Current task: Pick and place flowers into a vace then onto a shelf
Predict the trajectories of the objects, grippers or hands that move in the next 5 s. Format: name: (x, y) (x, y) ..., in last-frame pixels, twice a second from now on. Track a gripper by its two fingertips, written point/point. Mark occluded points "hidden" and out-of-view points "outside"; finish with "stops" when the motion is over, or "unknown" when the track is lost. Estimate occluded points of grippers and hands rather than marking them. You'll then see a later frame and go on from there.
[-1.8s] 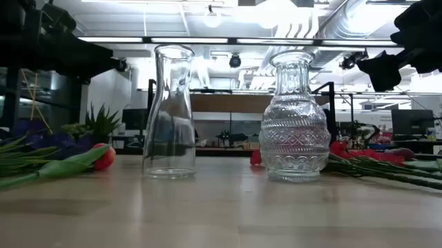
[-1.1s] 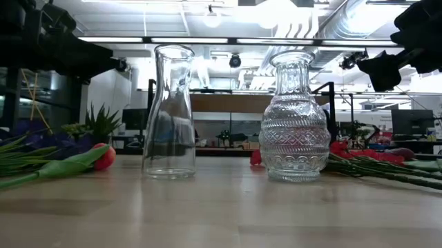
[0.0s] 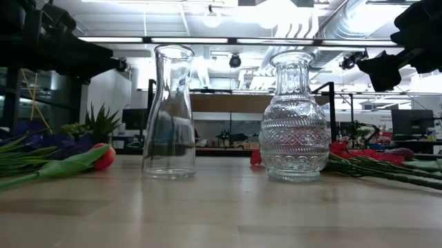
robot's left gripper: (123, 60)/(115, 48) (123, 60)/(116, 44) (122, 64)/(117, 41) (123, 66)/(119, 43) (123, 65)/(119, 40) (118, 14)/outside outside outside outside outside outside
robot's right gripper: (391, 39)/(358, 63) (391, 39)/(358, 63) (391, 39)/(358, 63) (391, 39)/(358, 63) (390, 35)/(358, 62) outside outside outside outside outside outside

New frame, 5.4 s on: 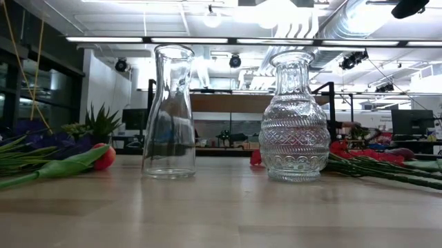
blue flower bunch: hidden hidden hidden hidden hidden hidden (41, 37) (97, 14) hidden hidden (163, 8)

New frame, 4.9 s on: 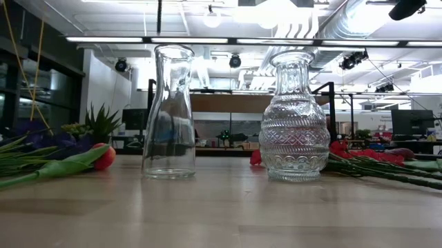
blue flower bunch: (160, 7) (175, 10) (173, 12) (172, 15) (184, 21) (190, 34) (186, 40) (183, 47) stops
robot's left gripper: outside outside outside outside outside outside outside outside outside outside outside/(5, 129)

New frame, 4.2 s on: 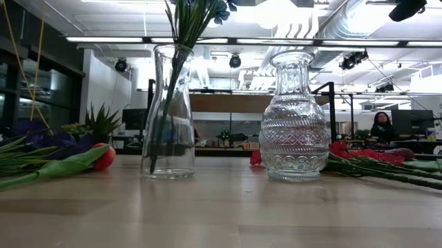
purple flower bunch: (36, 147) (35, 147) (34, 147) (33, 147) (35, 131) (38, 114) (62, 54) (86, 9) (95, 3) hidden hidden
robot's left gripper: outside outside outside outside outside outside (36, 7)/(45, 6) (46, 2)/(55, 0) outside outside outside

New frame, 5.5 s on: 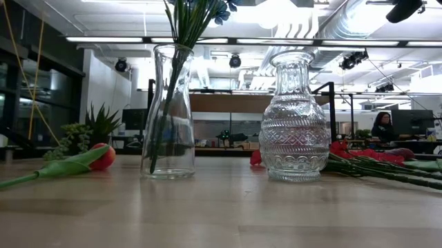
purple flower bunch: hidden hidden hidden hidden hidden (157, 10) (160, 10) (164, 10) (167, 10) stops

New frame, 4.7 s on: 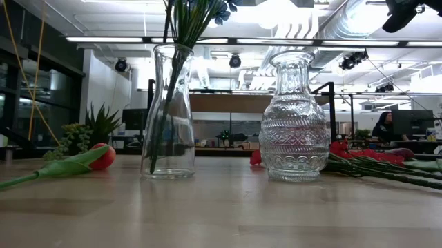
purple flower bunch: (168, 10) (167, 12) (166, 14) (167, 15) (170, 19) (170, 28) (168, 32) (166, 33) (166, 33) (164, 34) (161, 39)
smooth clear glass vase: (169, 114) (165, 113) (160, 112) stops
robot's left gripper: outside outside outside outside outside outside outside outside outside (155, 1)/outside outside

